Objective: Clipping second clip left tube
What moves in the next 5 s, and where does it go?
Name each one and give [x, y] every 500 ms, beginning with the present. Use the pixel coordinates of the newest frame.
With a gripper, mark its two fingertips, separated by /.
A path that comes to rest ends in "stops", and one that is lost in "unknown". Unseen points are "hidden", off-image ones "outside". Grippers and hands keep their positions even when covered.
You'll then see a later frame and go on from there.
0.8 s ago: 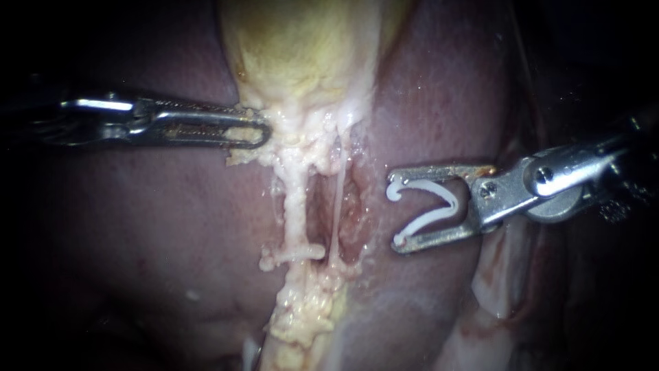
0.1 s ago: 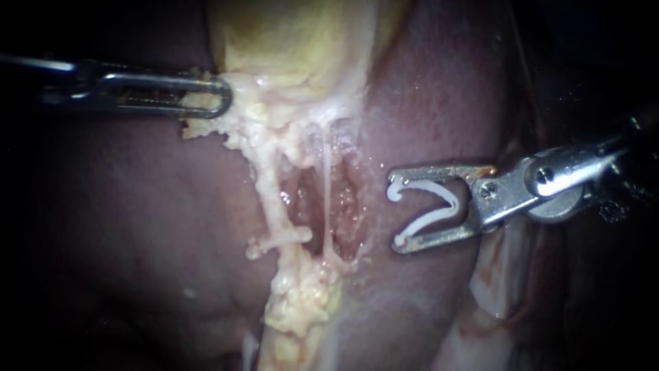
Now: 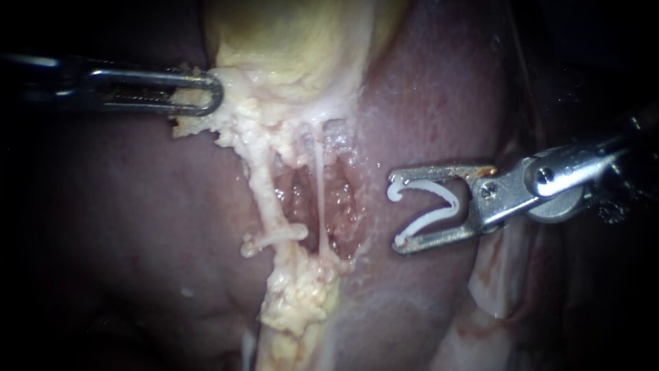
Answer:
white surgical clip: [425, 211] [420, 214] [383, 221] [343, 227] [329, 227] [316, 228] [303, 229] [282, 239] [262, 248] [263, 289] [261, 299]
pale tube with attached clip: [268, 201] [268, 202] [270, 204] [271, 206] [270, 206] [269, 207] [269, 207] [266, 209] [263, 211] [256, 233] [255, 239]
yellow gallbladder: [297, 50] [295, 52] [298, 54] [299, 55] [299, 55] [299, 56] [300, 57] [300, 57] [301, 58] [301, 64] [301, 66]
left gripper: [222, 92]/[217, 97] [220, 97]/[215, 101] [224, 102]/[219, 106] [227, 105]/[221, 109] [228, 106]/[223, 110] [229, 106]/[224, 111] [231, 107]/[226, 111] [231, 108]/[226, 112] [232, 108]/[227, 112] [231, 115]/[226, 120] [231, 117]/[226, 122]
right gripper: [390, 176]/[393, 249] [384, 178]/[388, 253] [347, 189]/[348, 258] [310, 199]/[306, 265] [298, 199]/[294, 265] [286, 200]/[282, 264] [274, 200]/[270, 264] [251, 211]/[252, 275] [228, 222]/[234, 286] [226, 263]/[235, 330] [224, 276]/[231, 340]

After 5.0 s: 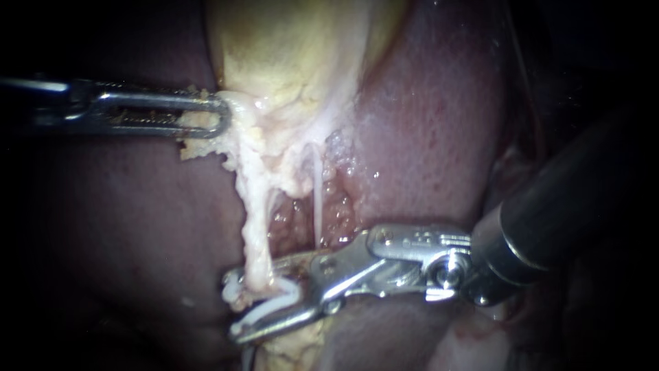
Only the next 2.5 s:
right gripper: [224, 276]/[231, 340] [222, 286]/[225, 328] [218, 292]/[220, 321] stops

